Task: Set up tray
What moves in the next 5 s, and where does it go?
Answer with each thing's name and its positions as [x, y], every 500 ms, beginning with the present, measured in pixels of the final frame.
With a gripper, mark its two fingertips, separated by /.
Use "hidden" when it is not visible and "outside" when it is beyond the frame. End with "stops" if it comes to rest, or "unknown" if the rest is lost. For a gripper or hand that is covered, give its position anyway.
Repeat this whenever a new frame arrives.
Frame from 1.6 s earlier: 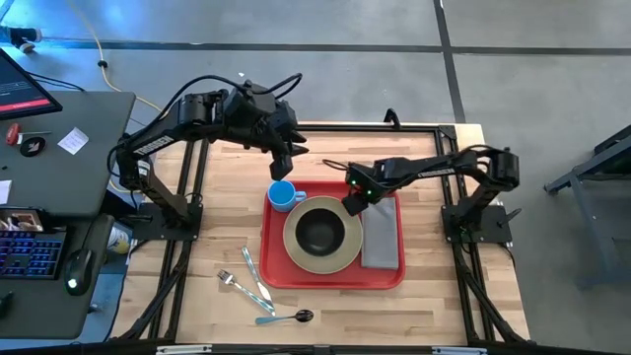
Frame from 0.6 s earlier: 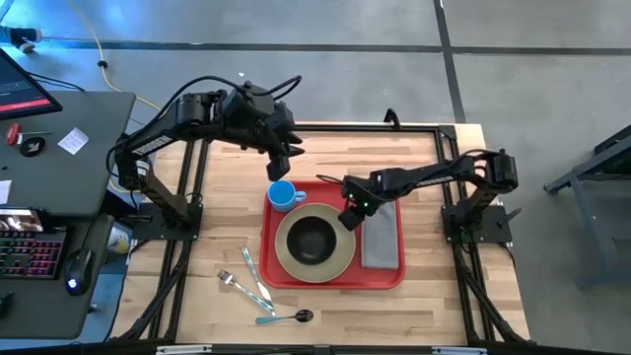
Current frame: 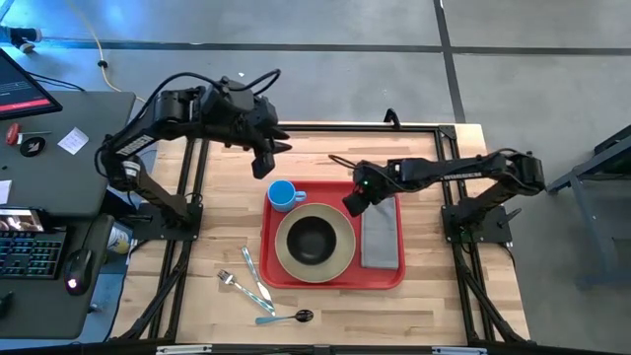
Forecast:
robot's left gripper: [288, 137]/[291, 147] [279, 136]/[281, 143] [271, 158]/[270, 160] [265, 181]/[264, 185] [252, 192]/[251, 197] [237, 198]/[235, 203] [239, 189]/[238, 193] [238, 187]/[238, 191] [239, 183]/[239, 187] [220, 210]/[218, 215] [208, 220]/[206, 225]
robot's right gripper: [352, 205]/[358, 201] [342, 217]/[348, 215] [336, 230]/[341, 226] [327, 217]/[332, 212] [327, 205]/[333, 205] [326, 208]/[332, 209] [320, 205]/[326, 205] [318, 205]/[324, 204] [318, 205]/[323, 203] [319, 212]/[324, 208] [320, 217]/[324, 212]

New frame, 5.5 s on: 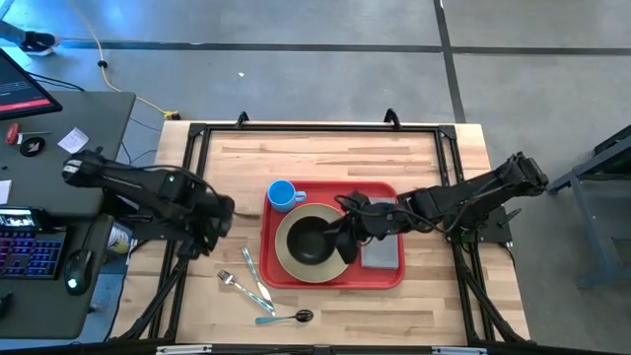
blue-handled fork: [246, 291] [246, 291] [246, 291] [246, 291] [246, 291] [248, 291] [250, 291] [259, 281] [286, 249] [298, 220] [299, 204]
robot's left gripper: [212, 243]/[207, 255] [220, 260]/[211, 277] [229, 266]/[218, 281] [229, 267]/[220, 281] [233, 272]/[224, 285] [233, 279]/[228, 288] [233, 281]/[229, 289] [235, 272]/[230, 282] [270, 232]/[266, 243] [281, 184]/[278, 194] [283, 171]/[281, 179]
robot's right gripper: [324, 235]/[328, 228] [329, 244]/[332, 236] [330, 242]/[334, 236] [330, 236]/[335, 230] [332, 242]/[336, 235] [333, 243]/[337, 236] [333, 245]/[337, 238] [334, 246]/[337, 239] [313, 260]/[314, 256] [310, 234]/[309, 235] [302, 217]/[302, 218]

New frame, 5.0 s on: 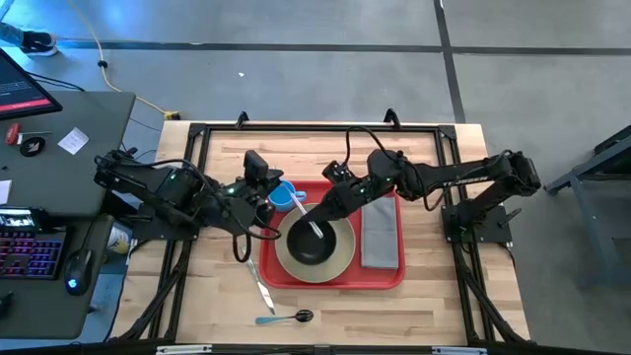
blue-handled fork: [299, 204] [298, 199] [302, 181] [347, 204] [378, 220] [386, 225] [387, 228] [388, 231] stops
robot's left gripper: [283, 171]/[281, 180] [285, 162]/[283, 174] [282, 174]/[282, 195] [263, 182]/[272, 197] [268, 190]/[276, 204] [270, 195]/[278, 207] [274, 195]/[282, 207] stops
robot's right gripper: [302, 217]/[302, 218] [303, 217]/[303, 217] [306, 202]/[307, 202] [369, 212]/[371, 211] [381, 236]/[382, 236] [391, 240]/[393, 240] [388, 246]/[390, 247] [388, 249]/[390, 249] [384, 251]/[395, 251] [380, 245]/[392, 245] [367, 232]/[376, 232]

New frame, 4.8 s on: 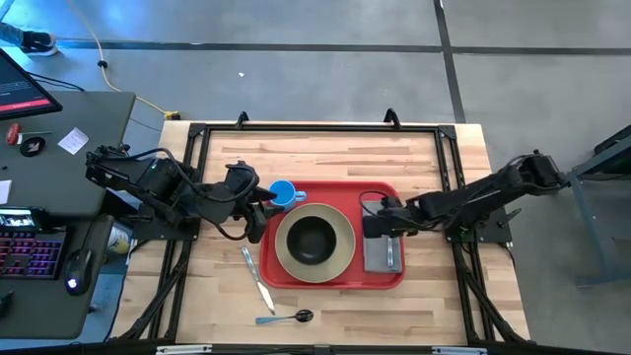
blue-handled knife: [258, 281] [258, 281] [258, 281] [258, 281] [258, 281] [258, 281] [258, 281] [258, 281] [257, 282] [251, 282] [246, 282]
robot's left gripper: [277, 195]/[284, 208] [277, 199]/[284, 211] [277, 200]/[284, 212] [259, 218]/[263, 232] [233, 224]/[231, 240] [244, 250]/[237, 263] [248, 248]/[240, 260] [251, 251]/[241, 261] [246, 256]/[240, 263] [231, 259]/[228, 262] [220, 262]/[218, 265]
robot's right gripper: [368, 233]/[379, 233] [362, 234]/[370, 234] [357, 234]/[364, 234] [356, 230]/[363, 231] [366, 214]/[372, 215] [371, 219]/[376, 219] [372, 230]/[377, 230] [369, 231]/[373, 231] stops

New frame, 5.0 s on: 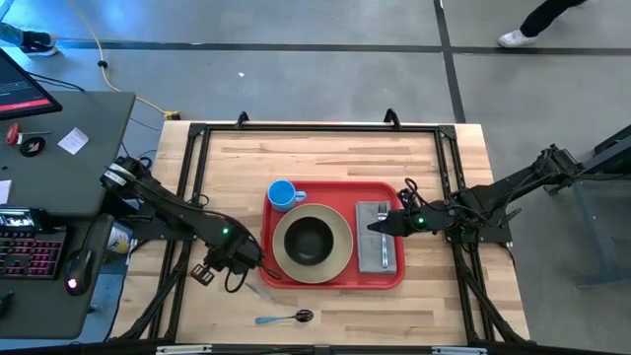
blue-handled knife: [246, 282] [253, 289] [265, 249] [278, 197] [290, 155] [294, 154] [303, 159] [304, 156] [306, 158] stops
robot's left gripper: [220, 262]/[218, 265] [225, 272]/[222, 276] [245, 271]/[242, 275] [280, 228]/[277, 232] [298, 202]/[295, 206] [302, 200]/[299, 203] [308, 199]/[306, 202] stops
robot's right gripper: [368, 228]/[372, 228] [368, 229]/[371, 229] [365, 209]/[365, 207] [374, 187]/[373, 182] [375, 163]/[374, 156] [335, 161]/[336, 151] [309, 178]/[313, 165] [309, 188]/[312, 174] [309, 184]/[313, 171] [304, 186]/[308, 175] [303, 182]/[305, 176]

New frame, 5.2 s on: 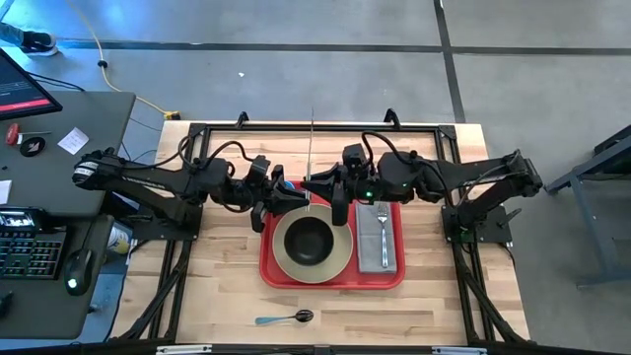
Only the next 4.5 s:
blue-handled knife: [311, 160] [326, 161] [344, 177] [367, 213] [376, 226] [377, 229] [377, 232] stops
robot's left gripper: [310, 201]/[309, 204] [311, 202]/[309, 210] [303, 201]/[303, 209] [289, 186]/[289, 195] stops
robot's right gripper: [303, 181]/[305, 178] [309, 183]/[309, 182] [352, 195]/[353, 195] [365, 233]/[366, 233] [373, 242]/[375, 242] [373, 243]/[374, 243] [374, 245]/[375, 245] stops

